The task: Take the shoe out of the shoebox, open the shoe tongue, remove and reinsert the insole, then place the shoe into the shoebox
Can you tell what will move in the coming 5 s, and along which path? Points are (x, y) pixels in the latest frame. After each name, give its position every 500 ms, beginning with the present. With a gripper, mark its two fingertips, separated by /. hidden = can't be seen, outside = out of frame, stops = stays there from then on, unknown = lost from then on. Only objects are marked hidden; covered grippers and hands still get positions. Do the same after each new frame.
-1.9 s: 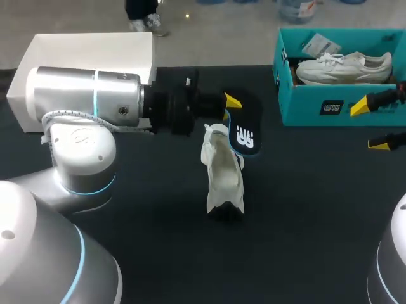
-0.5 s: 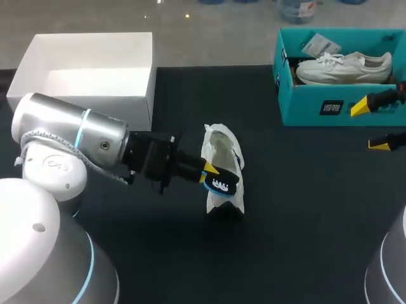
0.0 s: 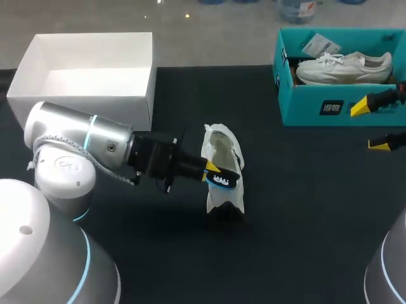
black insole with blue edge: (223, 178) (223, 177) (218, 173) (219, 179) (226, 169) (231, 171) (236, 172) (226, 173) stops
robot's left gripper: (219, 173)/(218, 175) (218, 172)/(218, 175) (215, 165)/(214, 168) (217, 173)/(216, 175) (222, 165)/(221, 167) (236, 172)/(235, 175) (238, 169)/(238, 172) (224, 171)/(224, 173) (224, 176)/(223, 178) (223, 178)/(223, 180) (226, 172)/(226, 177)

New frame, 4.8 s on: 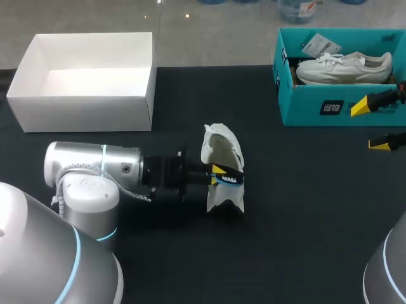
black insole with blue edge: (227, 175) (227, 178) (226, 176) (226, 172) (225, 169) (225, 165) (225, 162) stops
robot's left gripper: (225, 175)/(224, 177) (229, 163)/(227, 182) (225, 176)/(224, 178) (225, 172)/(225, 174) (230, 169)/(228, 178) (225, 173)/(225, 176) (229, 169)/(228, 177) (225, 178)/(224, 181) (228, 171)/(227, 173) stops

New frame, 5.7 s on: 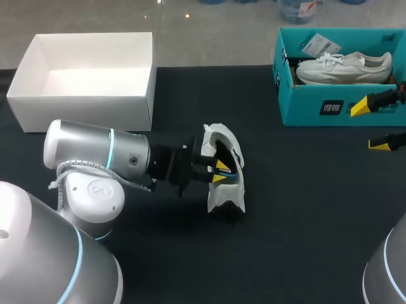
black insole with blue edge: (224, 159) (224, 160) (223, 160) (224, 161) (224, 163) (224, 165) (224, 165) (224, 165) (224, 167) stops
robot's left gripper: (227, 169)/(225, 176) (223, 172)/(221, 178) (219, 174)/(219, 175) (224, 178)/(224, 179) (227, 163)/(221, 178) (224, 161)/(223, 162) (222, 158)/(221, 158) (229, 171)/(229, 171) (224, 183)/(224, 183) (225, 197)/(225, 197) (226, 188)/(226, 188)

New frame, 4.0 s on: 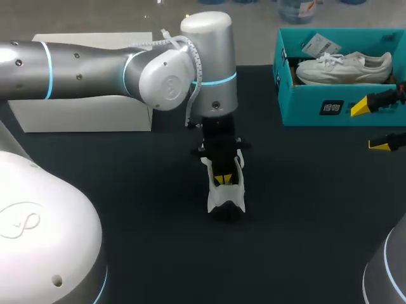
robot's left gripper: (224, 183)/(224, 183) (225, 197)/(225, 197) (226, 188)/(226, 188) (224, 199)/(223, 199) (227, 194)/(227, 194) (230, 189)/(230, 189) (227, 163)/(227, 163) (228, 159)/(221, 160) (238, 159)/(207, 160) (238, 142)/(206, 144) (228, 119)/(212, 120)

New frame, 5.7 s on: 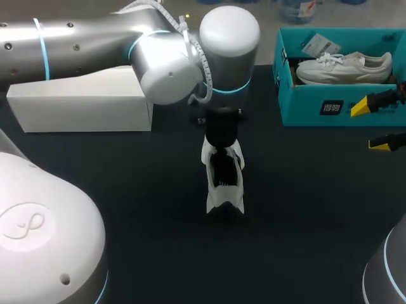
robot's left gripper: (217, 138)/(217, 138) (219, 140)/(219, 140) (221, 150)/(220, 150) (226, 156)/(225, 156) (223, 154)/(222, 154) (219, 152)/(219, 153) (227, 153)/(227, 154) (221, 166)/(221, 173) (226, 169)/(222, 196) (230, 182)/(229, 210) (228, 191)/(228, 218)

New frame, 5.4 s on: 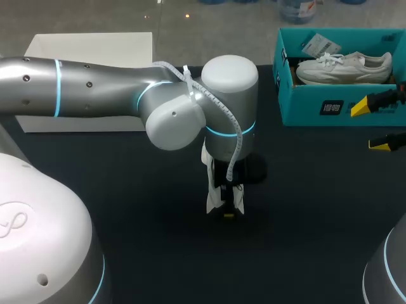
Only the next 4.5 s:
white sneaker: (224, 172) (222, 158) (221, 134) (219, 105) (210, 91) (185, 78) (160, 65) (125, 52) (82, 40) (66, 35)
black insole with blue edge: (224, 170) (222, 155) (221, 132) (219, 103) (219, 95) hidden hidden hidden hidden hidden
robot's left gripper: (228, 195)/(229, 217) (228, 198)/(228, 202) (231, 171)/(232, 176) (227, 140)/(228, 145) (227, 137)/(228, 142) (215, 131)/(216, 136) (173, 105)/(172, 110) (116, 80)/(116, 84) (74, 67)/(73, 71) (46, 61)/(45, 64)

